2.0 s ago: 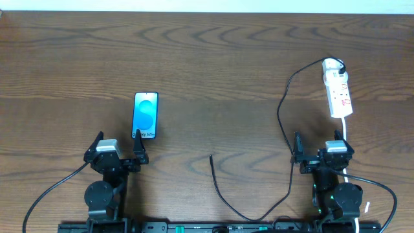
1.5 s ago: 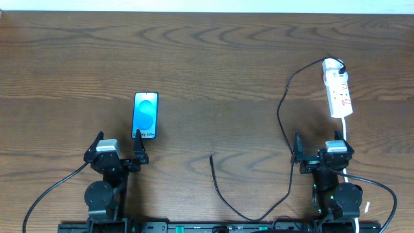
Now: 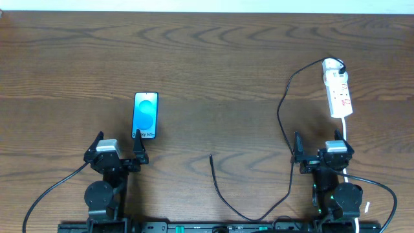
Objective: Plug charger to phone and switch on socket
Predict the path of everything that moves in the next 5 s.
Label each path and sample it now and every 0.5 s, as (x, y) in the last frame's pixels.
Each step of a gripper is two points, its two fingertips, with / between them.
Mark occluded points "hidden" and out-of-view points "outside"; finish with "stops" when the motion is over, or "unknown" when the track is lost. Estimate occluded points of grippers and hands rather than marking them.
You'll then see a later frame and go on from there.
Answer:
robot's left gripper: (105, 134)/(140, 133) (105, 134)/(140, 133) (105, 135)/(140, 134) (105, 128)/(141, 130) (97, 98)/(136, 100) (99, 86)/(136, 89) (101, 85)/(137, 88) (107, 88)/(142, 90) (112, 95)/(144, 96) (117, 99)/(149, 100) (123, 102)/(153, 103)

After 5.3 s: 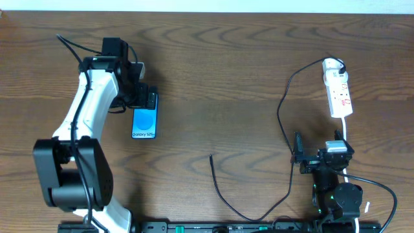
robot's left gripper: (125, 103)/(154, 104) (128, 110)/(156, 110) (128, 106)/(156, 107) (128, 106)/(156, 106) (128, 106)/(156, 106) (127, 105)/(155, 106) (132, 108)/(159, 110) (132, 106)/(159, 109) (132, 110)/(160, 113) stops

